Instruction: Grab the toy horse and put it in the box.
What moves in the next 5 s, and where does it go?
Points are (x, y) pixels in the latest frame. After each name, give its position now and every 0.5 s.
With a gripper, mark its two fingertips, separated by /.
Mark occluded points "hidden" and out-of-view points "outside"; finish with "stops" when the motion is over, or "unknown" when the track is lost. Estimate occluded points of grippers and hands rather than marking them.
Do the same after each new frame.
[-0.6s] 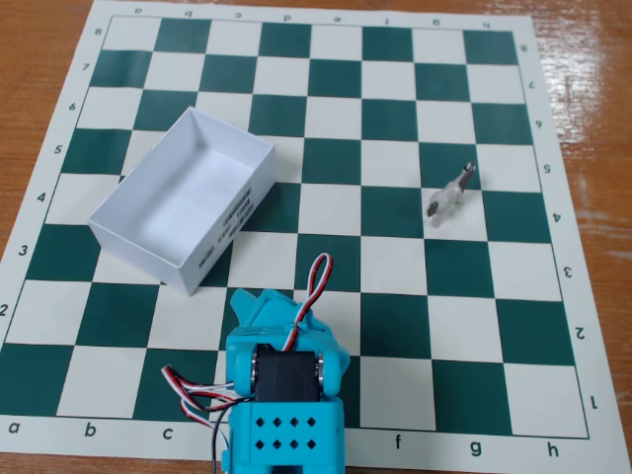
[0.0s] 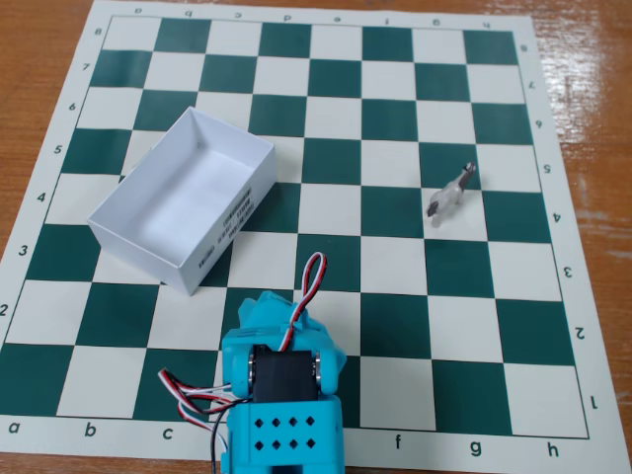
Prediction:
grey toy horse: (450, 196) (450, 196) (450, 196) (450, 196) (450, 196) hidden hidden hidden (471, 209) (363, 168) (214, 128)
gripper: outside outside (323, 427)/outside (367, 354)/(336, 399) (401, 308)/(373, 348) (427, 288)/(400, 326) (436, 278)/(410, 315) (437, 278)/(415, 310) (437, 284)/(435, 288) (340, 251)/(338, 256) (219, 202)/(220, 207)

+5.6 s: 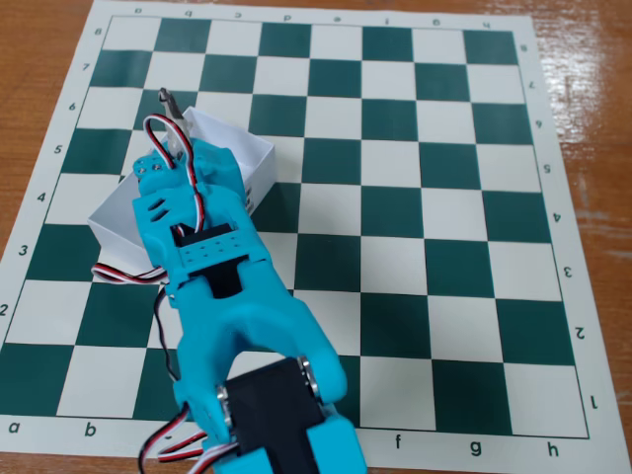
grey toy horse: (179, 133) hidden hidden (202, 206) stops
gripper: (182, 175)/(183, 180) (190, 179)/(202, 229) (247, 196)/(253, 257) (313, 357)/(301, 427) outside outside outside stops

